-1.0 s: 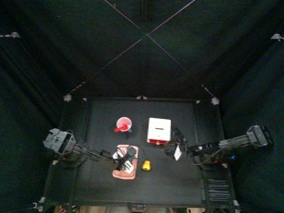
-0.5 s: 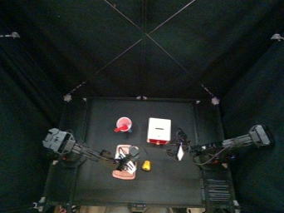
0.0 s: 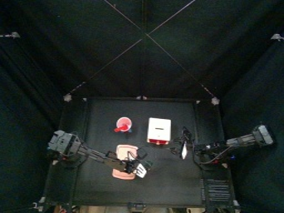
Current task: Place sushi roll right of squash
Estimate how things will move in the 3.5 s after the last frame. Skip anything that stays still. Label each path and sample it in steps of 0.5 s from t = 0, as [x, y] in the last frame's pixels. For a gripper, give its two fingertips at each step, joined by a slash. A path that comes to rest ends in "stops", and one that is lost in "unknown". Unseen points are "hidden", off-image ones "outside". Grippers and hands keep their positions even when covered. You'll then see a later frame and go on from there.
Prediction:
dark green sushi roll: [146, 165] [155, 162] [155, 164] [161, 168] stops
robot's left gripper: [145, 165]/[151, 171] [154, 164]/[160, 168] [155, 164]/[161, 167] [157, 165]/[164, 168] [156, 167]/[164, 170] [156, 169]/[163, 172] [155, 164]/[162, 169] [151, 168]/[153, 174]

